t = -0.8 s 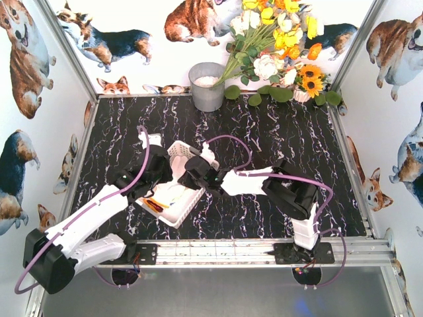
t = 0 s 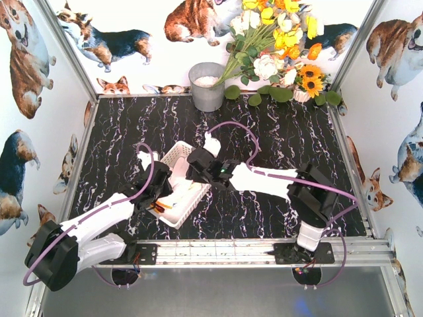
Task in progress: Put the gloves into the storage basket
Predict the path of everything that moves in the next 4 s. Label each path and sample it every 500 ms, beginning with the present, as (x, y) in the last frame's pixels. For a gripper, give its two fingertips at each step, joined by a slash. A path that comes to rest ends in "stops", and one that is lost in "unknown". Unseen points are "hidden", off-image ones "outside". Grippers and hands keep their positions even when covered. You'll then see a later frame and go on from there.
white perforated storage basket: (176, 184) (176, 184) (176, 184) (182, 180) (185, 179) stops
white work glove: (183, 180) (183, 180) (183, 180) (189, 177) (192, 175) stops
robot's left gripper: (168, 187)/(170, 186) (170, 183)/(174, 182) (169, 191)/(171, 190) (179, 185)/(181, 185) (180, 181)/(187, 180) (147, 147)/(166, 147) (102, 169)/(121, 158) (119, 170)/(140, 163) (124, 151)/(146, 148)
robot's right gripper: (188, 174)/(196, 175) (183, 174)/(187, 174) (185, 182)/(189, 182) (192, 176)/(196, 176) (194, 174)/(201, 174) (207, 147)/(226, 146) (282, 155)/(302, 160) (289, 168)/(311, 171) (280, 157)/(302, 158)

